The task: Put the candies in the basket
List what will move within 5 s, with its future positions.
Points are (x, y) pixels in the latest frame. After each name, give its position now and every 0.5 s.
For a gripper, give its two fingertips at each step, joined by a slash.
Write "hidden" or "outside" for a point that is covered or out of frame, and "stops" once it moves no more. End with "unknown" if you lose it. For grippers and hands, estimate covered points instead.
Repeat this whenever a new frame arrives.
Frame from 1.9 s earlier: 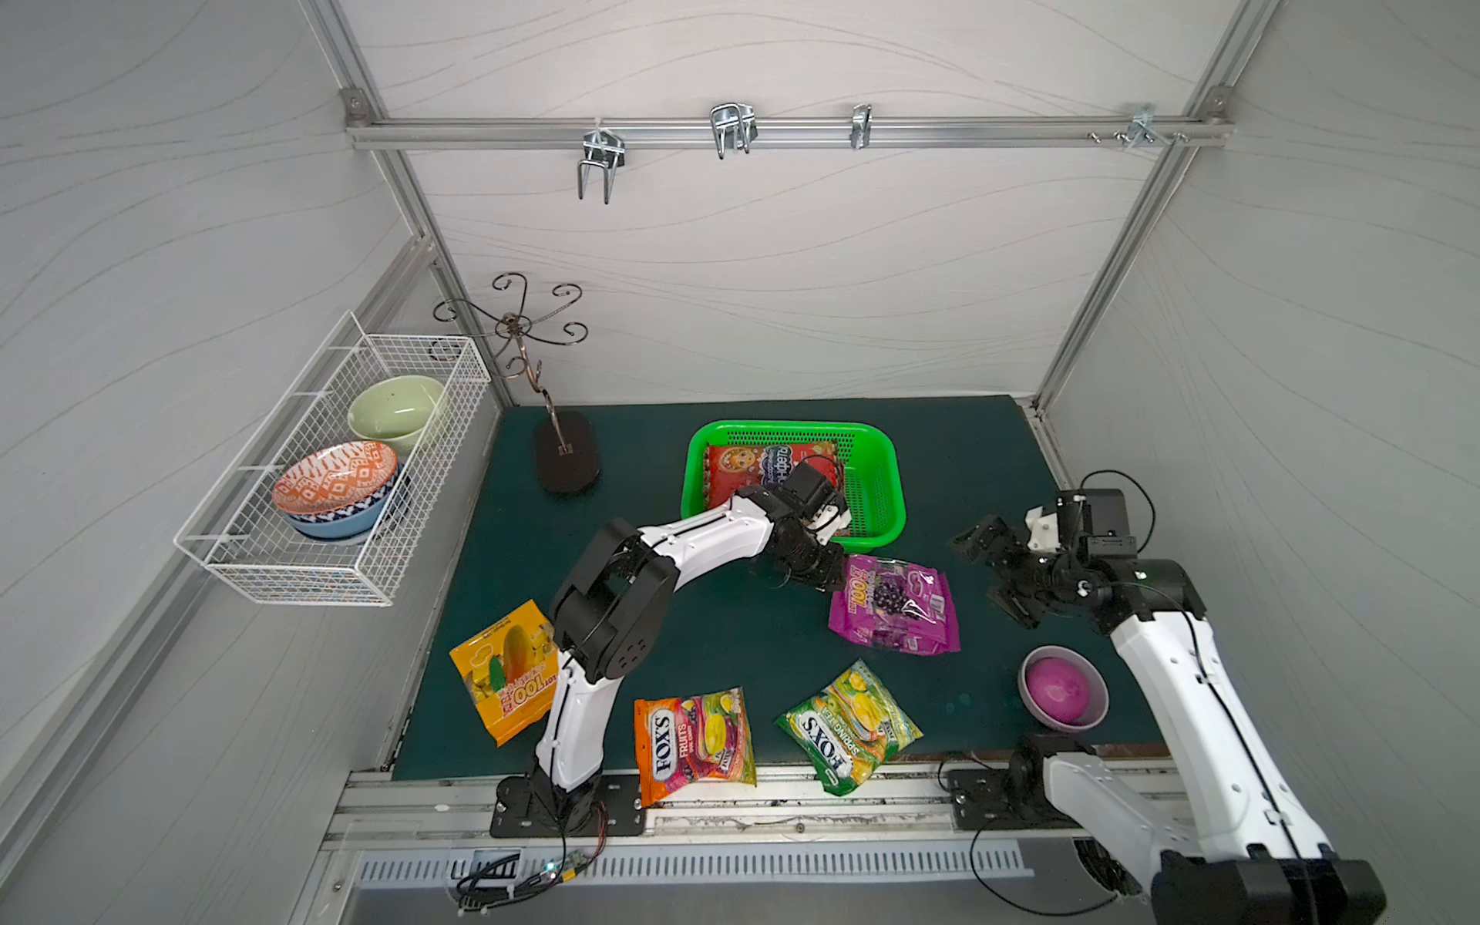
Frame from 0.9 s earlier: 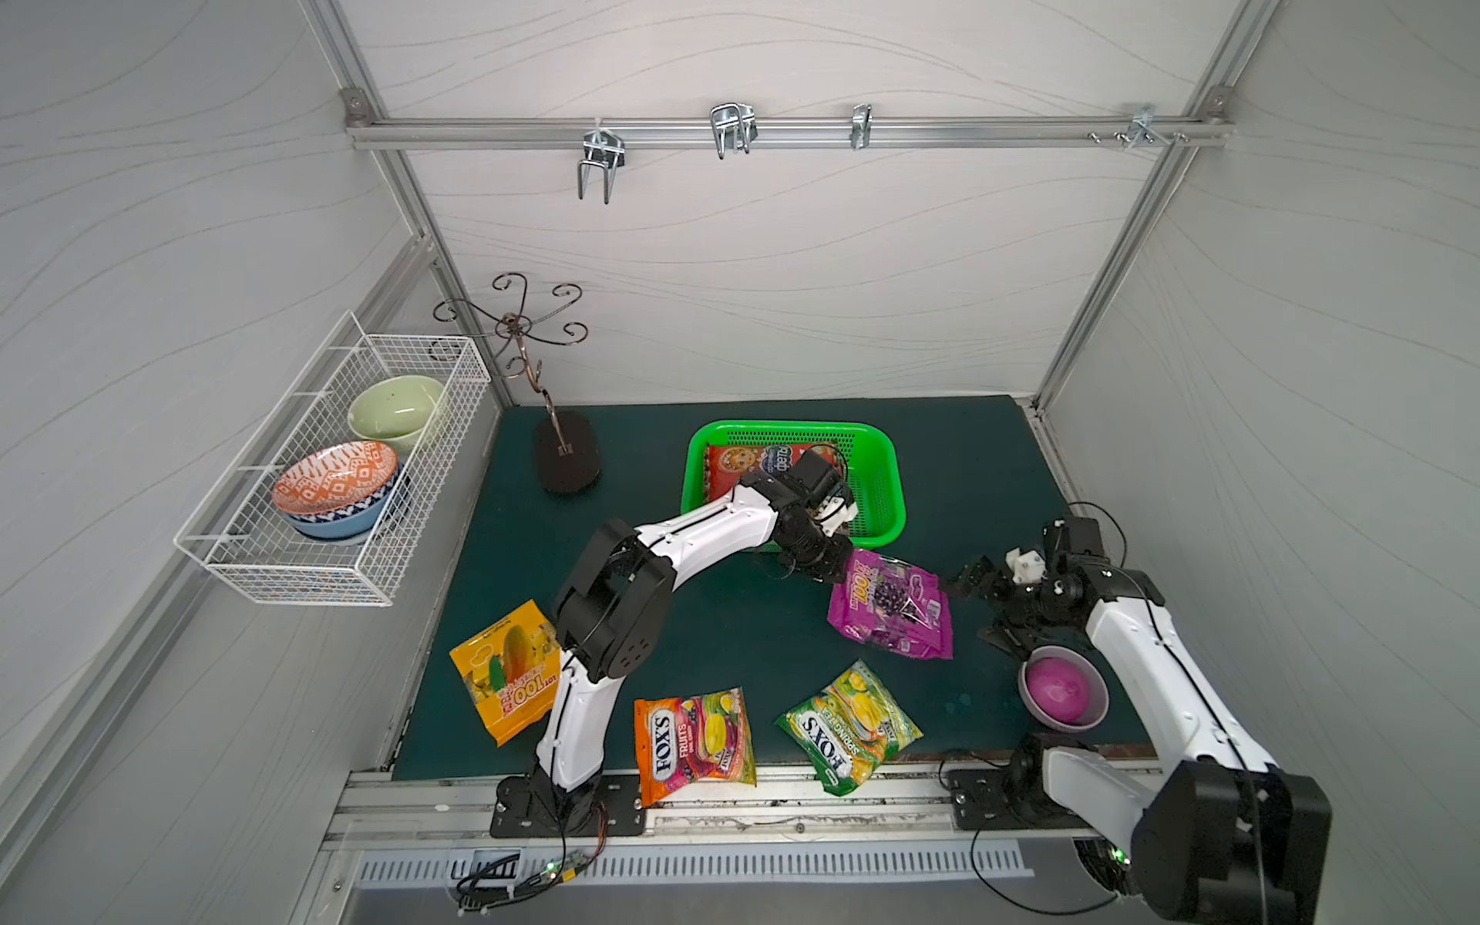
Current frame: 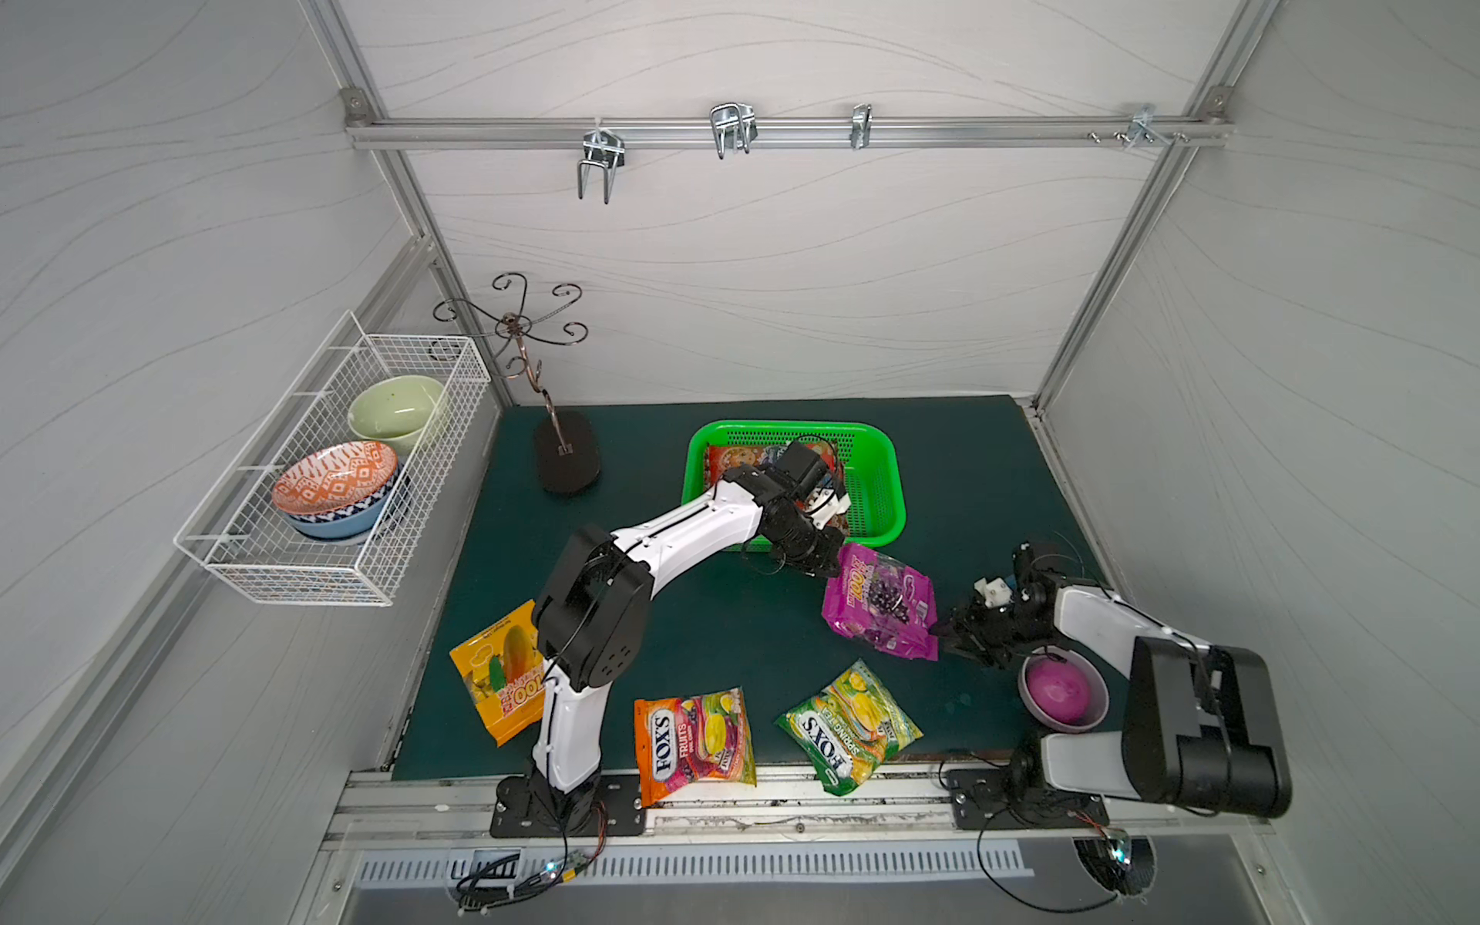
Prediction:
purple candy bag: (881, 601) (874, 601) (872, 593) (870, 508) (880, 467) (922, 456) (884, 421) (868, 448) (863, 467) stops
left gripper: (830, 573)/(839, 564) (826, 573)/(835, 564) (817, 569)/(826, 560) (803, 493)/(813, 484) (826, 466)/(833, 457) (817, 458)/(830, 440) (775, 447)/(789, 429) (750, 463)/(766, 444) (738, 476)/(754, 458) (728, 481)/(745, 460) (721, 493)/(738, 474)
right gripper: (932, 627)/(946, 645) (916, 617)/(923, 627) (920, 600)/(925, 609) (925, 517)/(929, 524) (925, 459)/(930, 466) (936, 412)/(940, 421) (906, 388)/(911, 397) (877, 413)/(882, 421) (865, 430)/(872, 437) (867, 435)/(879, 444) (895, 393)/(913, 416)

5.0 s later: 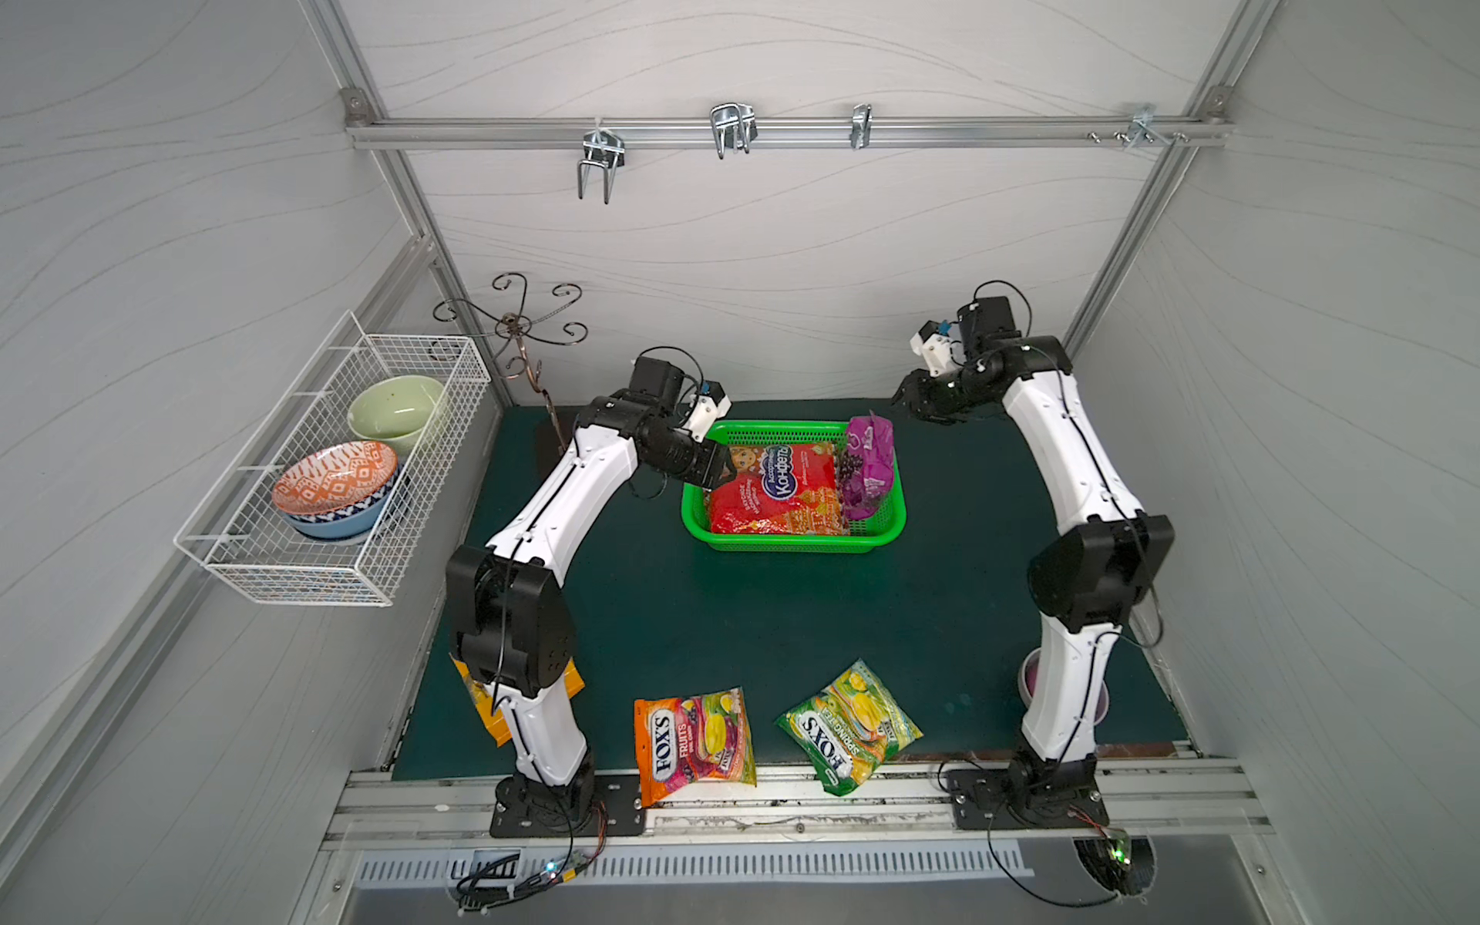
green and yellow Fox's candy bag: (849, 726) (849, 726) (849, 726) (849, 726) (849, 726) (849, 726) (844, 724) (843, 722) (841, 721) (839, 719) (842, 658)
left gripper: (721, 493)/(738, 474) (710, 536)/(733, 516) (691, 578)/(719, 557) (689, 585)/(717, 567) (691, 585)/(719, 567) stops
right gripper: (895, 393)/(913, 416) (879, 541)/(904, 564) (860, 610)/(869, 641) (888, 678)/(909, 710) (906, 689)/(930, 728) (904, 708)/(932, 745) (902, 710)/(911, 719) (899, 701)/(907, 709) (896, 691)/(903, 699) (893, 682)/(900, 689) (871, 608)/(876, 618)

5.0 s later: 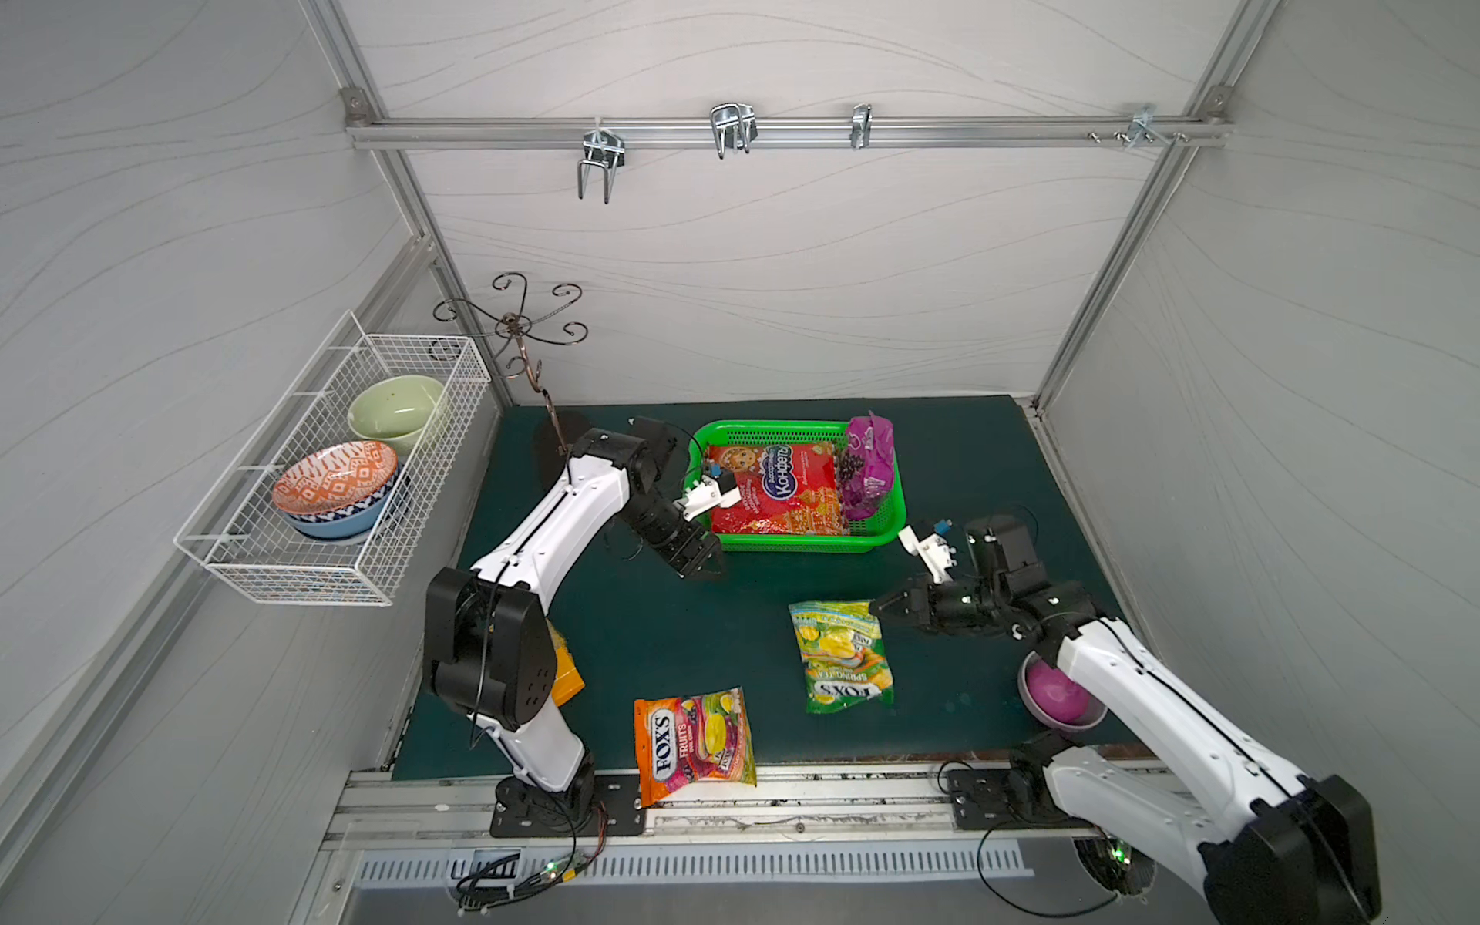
green and yellow Fox's candy bag: (842, 654) (812, 565) (783, 515) (764, 549) (772, 522) (770, 460) (770, 428) (754, 442) stops
left gripper: (701, 580)/(728, 562) (692, 546)/(721, 526) (700, 516)/(731, 498) (746, 535)/(764, 525) (761, 507)/(772, 499) (761, 453)/(770, 444) (756, 423)/(765, 414) (730, 435)/(737, 426) (724, 442)/(733, 430) (735, 444)/(746, 430) (756, 446)/(767, 432)
right gripper: (869, 604)/(874, 613) (829, 528)/(833, 537) (792, 487)/(797, 496) (785, 494)/(793, 505) (808, 491)/(821, 509) (849, 487)/(866, 514) (863, 493)/(881, 520) (856, 505)/(879, 533) (858, 507)/(879, 536) (880, 498)/(897, 529) (906, 487)/(918, 519)

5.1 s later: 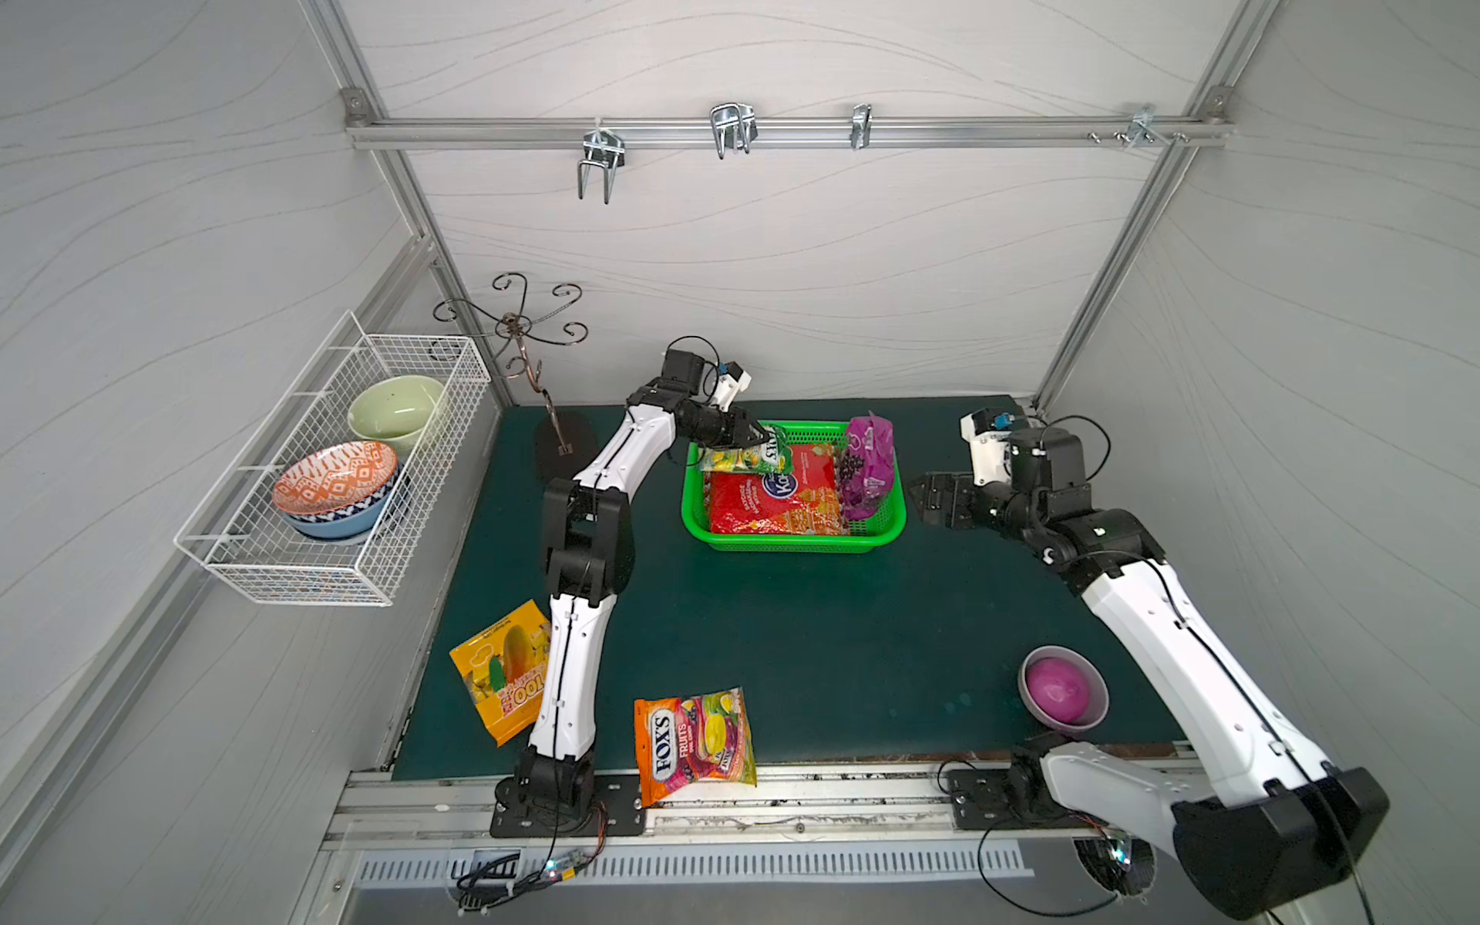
orange and pink Fox's candy bag: (694, 742) (694, 742) (694, 742) (694, 742) (694, 742) (702, 706) (718, 666) (721, 664) (720, 664) (731, 671) (749, 565)
left gripper: (758, 446)/(770, 432) (758, 446)/(770, 432) (719, 421)/(735, 400) (641, 546)/(661, 523) (631, 567)/(650, 548) (630, 586)/(651, 567) (633, 615)/(661, 595) (647, 656)/(672, 631) (657, 659)/(682, 636) (659, 659)/(684, 636) (659, 640)/(686, 617)
right gripper: (909, 486)/(920, 518) (888, 497)/(904, 527) (800, 620)/(812, 657) (749, 680)/(782, 721) (713, 701)/(730, 735) (725, 662)/(736, 686) (756, 629)/(766, 650) (776, 633)/(789, 669) (762, 622)/(781, 650) (754, 620)/(768, 636) (756, 507)/(767, 519)

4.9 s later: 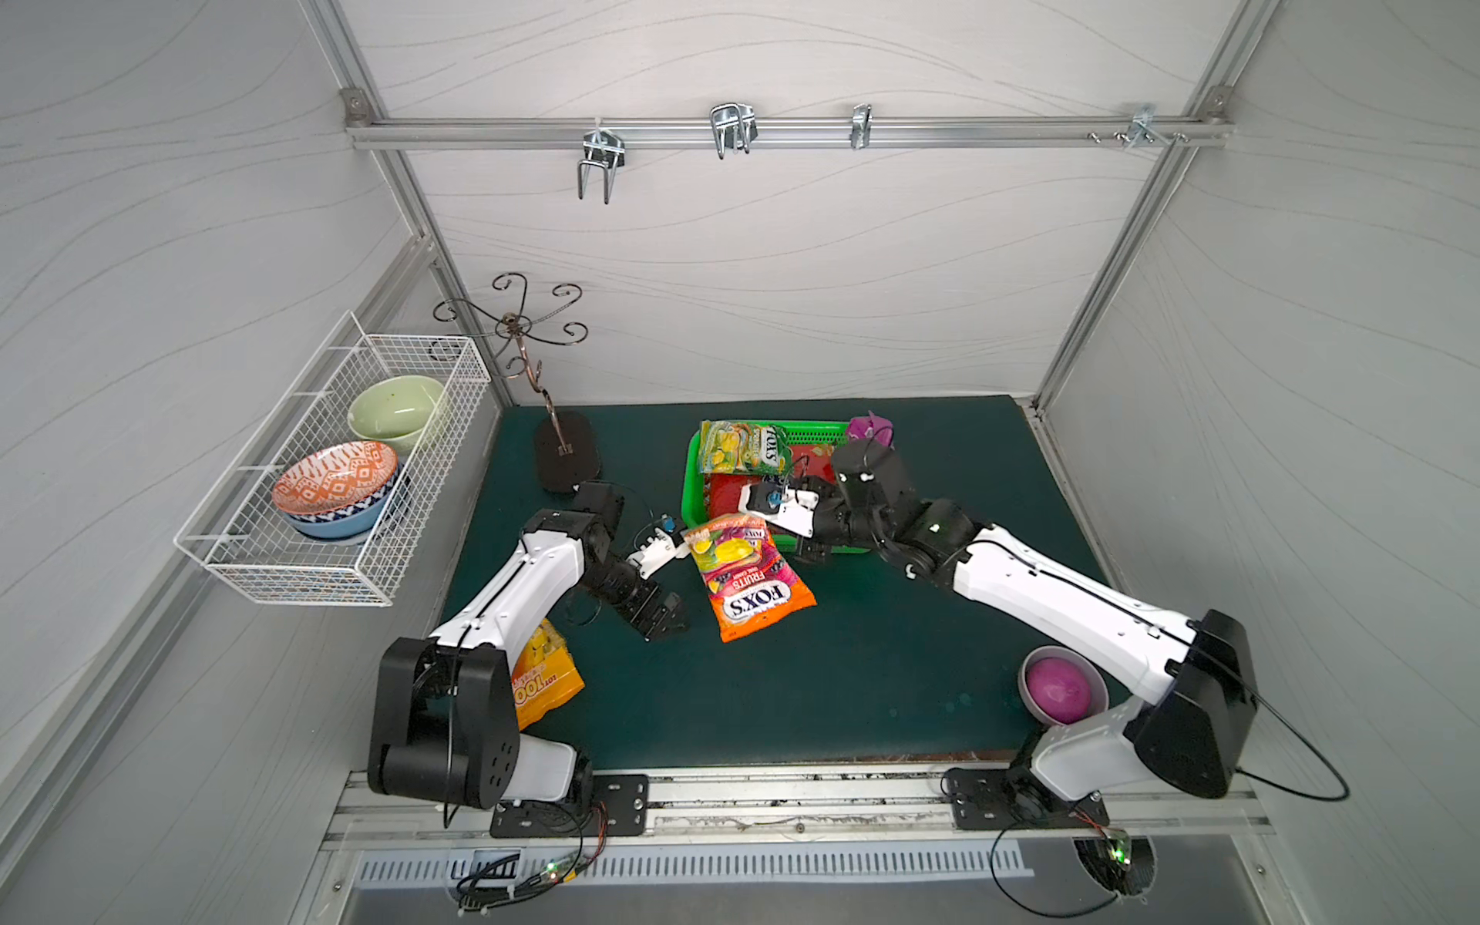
orange and pink Fox's candy bag: (747, 576) (763, 496) (747, 504) (742, 501) (736, 489) (738, 497) stops
left gripper: (659, 641)/(687, 617) (657, 634)/(683, 613) (657, 615)/(683, 597) (669, 581)/(689, 563) (671, 559)/(687, 540) (678, 543)/(693, 522) (678, 512)/(692, 489) (691, 523)/(705, 505) (684, 533)/(699, 514) (642, 553)/(666, 531) (586, 638)/(611, 613)
right gripper: (752, 513)/(763, 525) (782, 466)/(790, 478) (771, 495)/(780, 506) (752, 492)/(761, 504) (727, 491)/(738, 505) (740, 501)/(749, 513) (746, 500)/(754, 512) (741, 509)/(750, 519) (757, 515)/(770, 528) (769, 511)/(797, 539) (778, 527)/(812, 555)

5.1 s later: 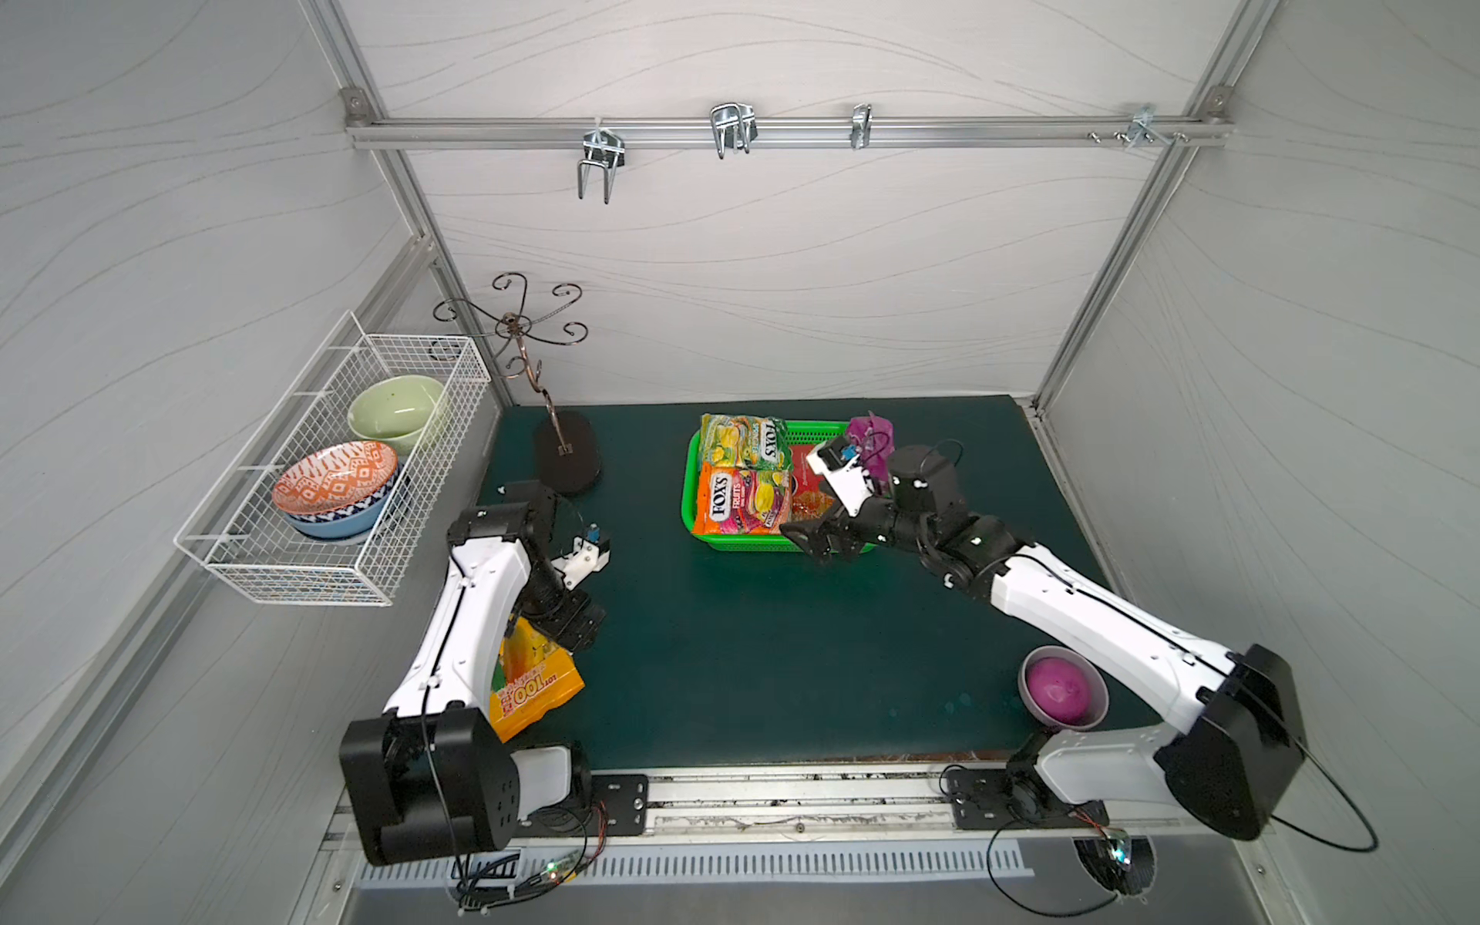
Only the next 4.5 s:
yellow mango candy bag: (513, 671) (513, 671) (515, 670) (528, 660) (552, 640) (603, 607) (620, 595) stops
left gripper: (578, 650)/(604, 624) (534, 707)/(566, 679) (507, 725)/(538, 699) (516, 716)/(542, 694) (550, 695)/(574, 671) (617, 649)/(638, 624) (615, 619)/(635, 594) (597, 597)/(613, 573) (609, 586)/(621, 565) (616, 585)/(628, 567)
right gripper: (779, 530)/(814, 557) (768, 524)/(803, 557) (770, 519)/(805, 554) (772, 516)/(806, 551) (778, 510)/(809, 547) (749, 560)/(780, 587) (704, 592)/(734, 618) (674, 599)/(699, 628) (665, 595)/(683, 620) (664, 592)/(675, 610)

